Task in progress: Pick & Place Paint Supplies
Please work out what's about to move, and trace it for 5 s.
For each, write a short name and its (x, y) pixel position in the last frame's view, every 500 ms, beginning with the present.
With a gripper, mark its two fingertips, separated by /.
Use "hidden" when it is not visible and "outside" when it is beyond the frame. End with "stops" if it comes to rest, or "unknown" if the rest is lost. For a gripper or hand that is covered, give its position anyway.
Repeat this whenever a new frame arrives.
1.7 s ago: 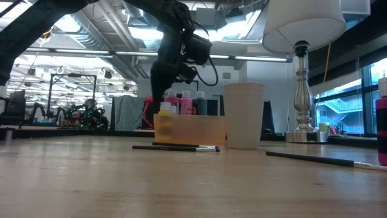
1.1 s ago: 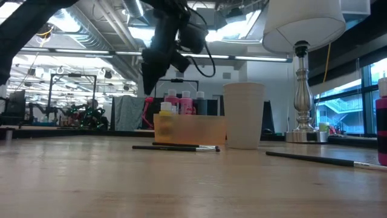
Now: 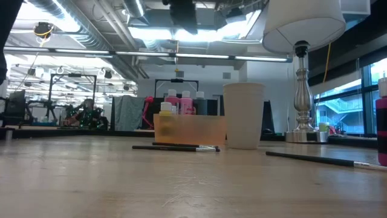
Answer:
robot's left gripper: (194, 36)/(193, 27) (199, 70)/(194, 65) (205, 105)/(200, 103) (206, 105)/(199, 101) (204, 107)/(196, 102) (205, 109)/(199, 106) (186, 110)/(181, 106) (177, 108)/(171, 103) (133, 70)/(120, 62) (125, 17)/(112, 11) outside

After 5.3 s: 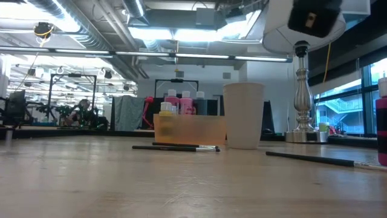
robot's right gripper: outside/(300, 6) outside outside outside outside outside outside outside outside outside outside

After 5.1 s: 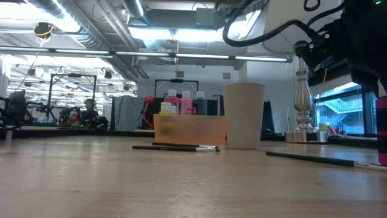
magenta paint bottle: (382, 123) (382, 123) (382, 113) (382, 94) hidden hidden hidden (234, 13) (219, 39) (213, 71) (212, 84)
robot's right gripper: outside outside outside outside/(383, 74) outside outside outside (231, 11)/(232, 19) (211, 35)/(214, 40) (211, 76)/(213, 77) (211, 93)/(214, 94)

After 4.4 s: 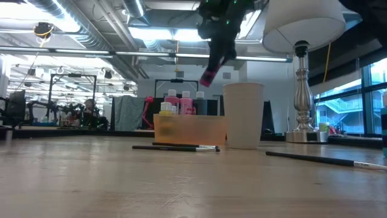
magenta paint bottle: (213, 68) (213, 81) (212, 95) (210, 104) (211, 110) (213, 117) (213, 122) (212, 124) stops
robot's right gripper: (210, 70)/(212, 72) (211, 92)/(213, 93) (209, 97)/(211, 97) (207, 104)/(209, 104) (209, 110)/(211, 110) (214, 114)/(215, 113) (213, 121)/(214, 121) (212, 125)/(213, 124) stops

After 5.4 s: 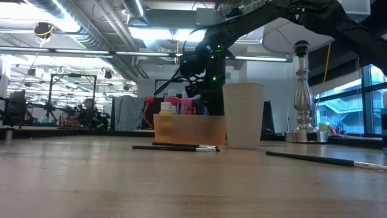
robot's right gripper: (213, 127)/(215, 125) (216, 126)/(217, 125) (211, 117)/(212, 117) (210, 104)/(211, 104) (204, 52)/(205, 57) outside outside (265, 52)/(276, 57) (255, 69)/(267, 74) (250, 79)/(264, 84) (250, 80)/(264, 85)

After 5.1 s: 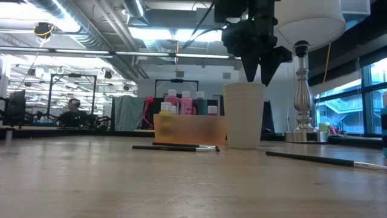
robot's right gripper: (250, 82)/(264, 86) (251, 83)/(264, 88) (251, 89)/(265, 93) (248, 92)/(261, 96) (250, 93)/(263, 96) (250, 93)/(261, 96) (251, 93)/(262, 96) (251, 93)/(262, 96) (253, 98)/(263, 101) (256, 109)/(265, 112) (260, 109)/(264, 111)

